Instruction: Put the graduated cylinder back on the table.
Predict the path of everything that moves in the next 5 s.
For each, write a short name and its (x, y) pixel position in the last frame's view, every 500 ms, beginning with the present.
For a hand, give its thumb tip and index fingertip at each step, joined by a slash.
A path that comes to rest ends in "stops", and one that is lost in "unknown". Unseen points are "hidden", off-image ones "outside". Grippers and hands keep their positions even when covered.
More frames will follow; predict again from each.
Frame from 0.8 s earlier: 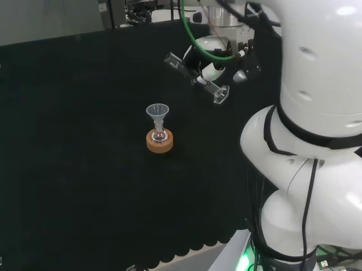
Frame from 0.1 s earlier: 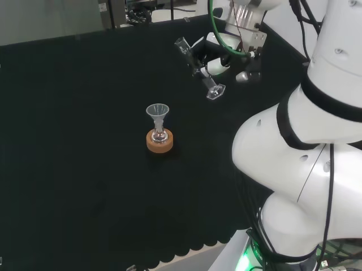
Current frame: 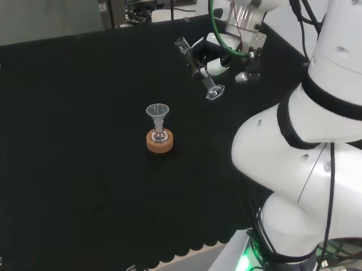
clear graduated cylinder: (199, 68) (192, 69) (186, 69) (181, 70) (178, 72) (176, 74) (175, 77) (179, 78) (180, 76) stops
five-fingered robot hand: (195, 74)/(189, 57) (188, 74)/(184, 57) (182, 74)/(179, 58) (177, 75)/(174, 59) (174, 77)/(172, 62) (172, 79)/(170, 64) (170, 83)/(168, 69) (172, 85)/(169, 73) (174, 82)/(169, 67) (174, 80)/(170, 58) (181, 70)/(177, 46)

